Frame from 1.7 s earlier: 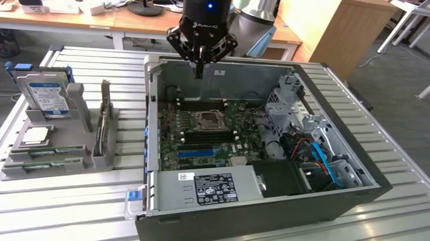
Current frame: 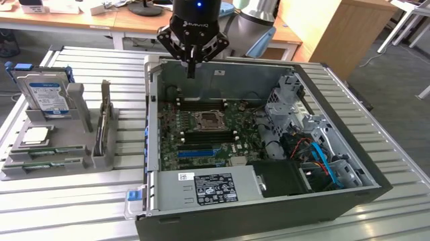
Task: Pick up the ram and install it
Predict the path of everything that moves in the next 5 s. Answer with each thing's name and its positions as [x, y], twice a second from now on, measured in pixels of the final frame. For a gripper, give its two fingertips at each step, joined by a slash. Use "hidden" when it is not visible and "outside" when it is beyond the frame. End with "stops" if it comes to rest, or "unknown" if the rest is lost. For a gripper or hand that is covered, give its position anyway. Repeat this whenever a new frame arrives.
black robot gripper: [189, 78]/[193, 78] [184, 77]/[188, 77] [180, 77]/[184, 77] [175, 77]/[179, 77] [170, 76]/[175, 76] [165, 76]/[169, 76] [159, 76]/[163, 76] [153, 76]/[158, 76] [147, 76]/[152, 76] [141, 75]/[146, 75] [135, 75]/[140, 75]

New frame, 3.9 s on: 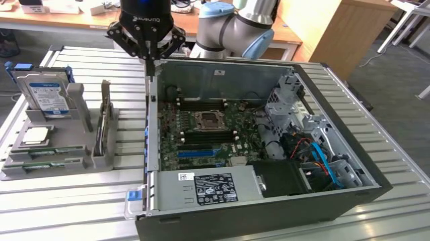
black robot gripper: [148, 76]/[153, 76] [143, 75]/[147, 75] [137, 75]/[141, 75] [131, 75]/[135, 75] [124, 74]/[129, 74] [119, 74]/[123, 74] [113, 74]/[117, 74] [107, 74]/[111, 74] [101, 73]/[105, 73] [94, 73]/[98, 73] [87, 72]/[91, 72]

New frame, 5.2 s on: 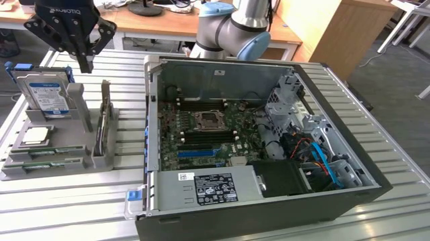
black robot gripper: [85, 72]/[89, 72] [78, 72]/[82, 72] [71, 72]/[75, 72] [65, 72]/[69, 72] [58, 72]/[62, 72] [52, 72]/[56, 72] [45, 71]/[49, 71] [38, 71]/[43, 71] [32, 71]/[36, 71] [27, 70]/[31, 70] [24, 70]/[28, 70]

